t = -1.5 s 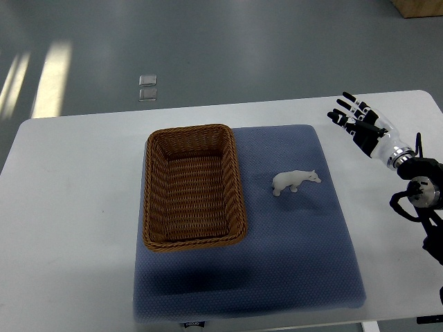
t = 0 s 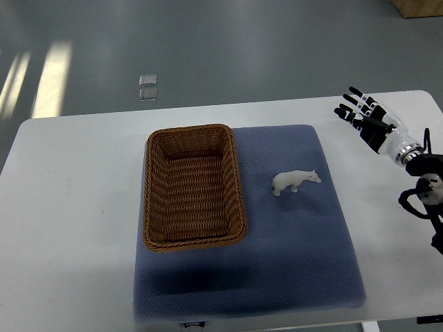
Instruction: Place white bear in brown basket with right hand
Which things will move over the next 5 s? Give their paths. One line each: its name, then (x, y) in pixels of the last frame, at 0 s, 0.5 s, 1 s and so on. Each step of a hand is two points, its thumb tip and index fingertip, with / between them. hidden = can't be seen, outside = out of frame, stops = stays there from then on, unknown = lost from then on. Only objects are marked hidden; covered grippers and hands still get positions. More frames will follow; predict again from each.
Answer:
white toy bear: (296, 182) (296, 182) (296, 182) (296, 182) (296, 182) (296, 182) (296, 182) (295, 181) (286, 173) (263, 155) (240, 138)
right robot hand: (339, 114)/(350, 88) (325, 116)/(334, 82) (312, 126)/(314, 84) (302, 169)/(282, 116) (296, 196)/(268, 150) (295, 193)/(269, 156) (296, 193)/(275, 164) (296, 187)/(280, 167) (290, 179)/(276, 162) (268, 161)/(252, 144) (245, 144)/(228, 126)

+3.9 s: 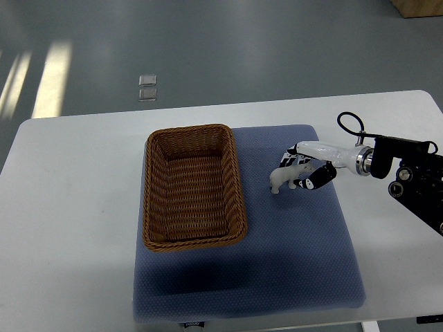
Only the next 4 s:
white toy bear: (291, 176) (268, 159) (245, 141) (207, 156) (199, 186) (198, 197) stops
right robot hand: (294, 182)/(280, 166) (272, 165)/(257, 148) (250, 147)/(233, 130) (213, 163)/(193, 146) (209, 176)/(181, 152) (224, 155)/(196, 124) (264, 112)/(256, 76) (307, 106)/(322, 73) (311, 117)/(328, 88)

